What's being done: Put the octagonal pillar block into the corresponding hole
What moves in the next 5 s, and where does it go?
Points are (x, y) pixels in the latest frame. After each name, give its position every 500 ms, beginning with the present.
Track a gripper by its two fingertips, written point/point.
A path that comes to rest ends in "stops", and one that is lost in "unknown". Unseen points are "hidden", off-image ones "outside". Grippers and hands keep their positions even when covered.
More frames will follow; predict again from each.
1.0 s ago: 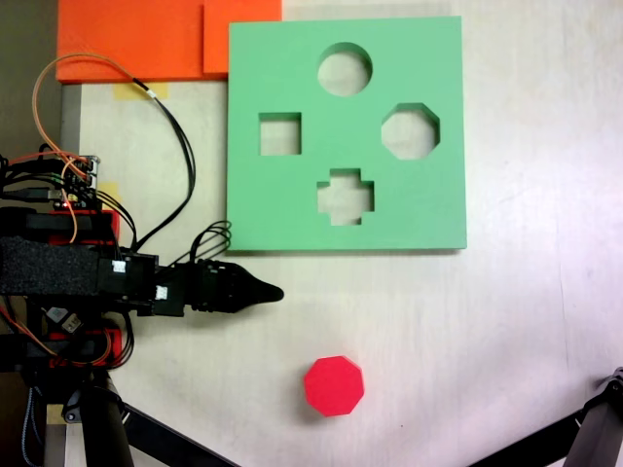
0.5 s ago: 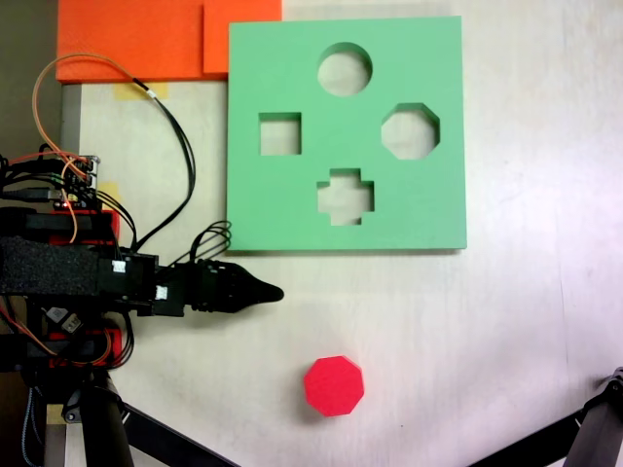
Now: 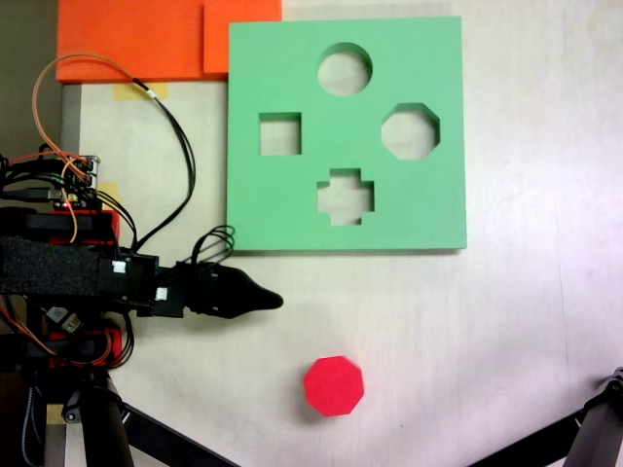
red octagonal block: (334, 385) (334, 385) (334, 385) (334, 385) (334, 385) (334, 385) (333, 384) (317, 376) (317, 343) (342, 264) (361, 196)
black robot gripper: (280, 300)/(282, 303) (251, 304)/(248, 357) (246, 308)/(230, 375) (291, 330)/(274, 408) (322, 343)/(310, 420) (341, 353)/(335, 429) (341, 356)/(332, 415) (326, 348)/(316, 404) (328, 313)/(315, 367) (350, 233)/(330, 285) (371, 166)/(346, 216)

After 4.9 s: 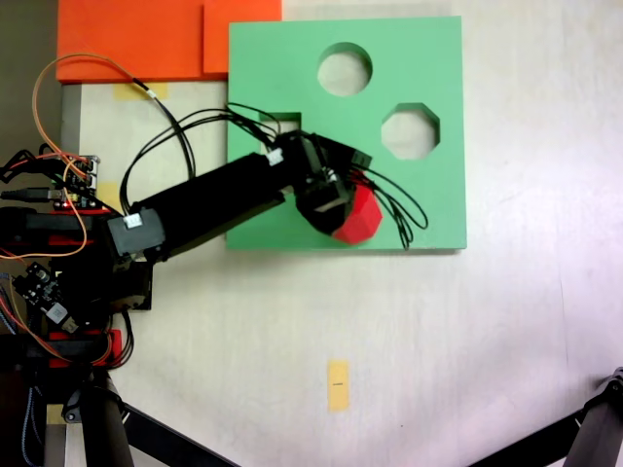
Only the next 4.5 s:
red octagonal block: (351, 209) (397, 142) (401, 136) (404, 130) (411, 125) stops
black robot gripper: (362, 179)/(337, 228) (406, 112)/(383, 169) (408, 106)/(394, 164) (410, 101)/(404, 160) (416, 95)/(417, 156) (415, 95)/(419, 154) (409, 95)/(409, 176) (367, 129)/(373, 237) (334, 265)/(342, 295) (293, 294)/(297, 296)

